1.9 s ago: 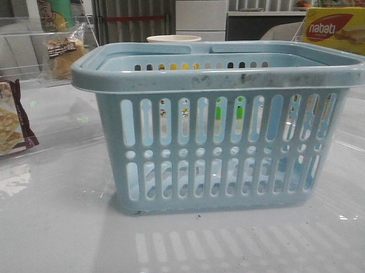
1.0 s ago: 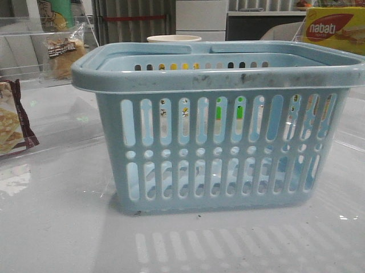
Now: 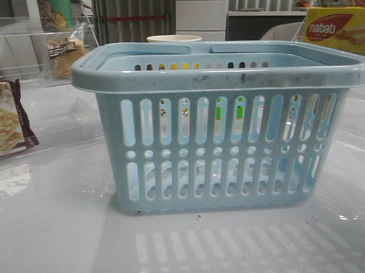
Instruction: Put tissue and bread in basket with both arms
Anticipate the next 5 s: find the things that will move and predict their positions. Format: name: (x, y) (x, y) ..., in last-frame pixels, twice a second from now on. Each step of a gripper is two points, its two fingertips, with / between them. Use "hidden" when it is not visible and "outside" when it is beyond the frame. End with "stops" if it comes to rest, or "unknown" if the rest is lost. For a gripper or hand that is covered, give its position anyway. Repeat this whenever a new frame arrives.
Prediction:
black tissue pack: hidden hidden hidden hidden hidden hidden (293, 8) (273, 92) (269, 161) (276, 172) (276, 172)
robot's left gripper: outside outside outside outside outside outside outside outside outside outside (3, 13)/(39, 14)
robot's right gripper: outside outside outside outside outside outside (359, 17)/outside (256, 53)/(278, 55) outside outside outside

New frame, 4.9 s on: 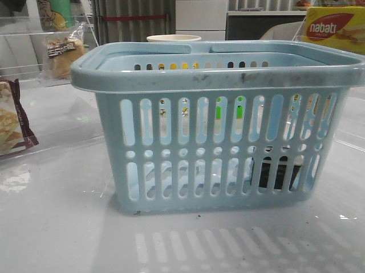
bread in clear plastic bag: (64, 54) (64, 54) (64, 54) (65, 52) (57, 19) hidden (164, 24) (176, 115) (185, 154) (187, 158) (187, 158)
robot's left gripper: outside/(34, 17) (21, 21)/(54, 23) (46, 53)/(76, 56) (57, 55)/(74, 57) (56, 27)/(63, 27) outside outside (185, 58)/(201, 61) outside outside outside

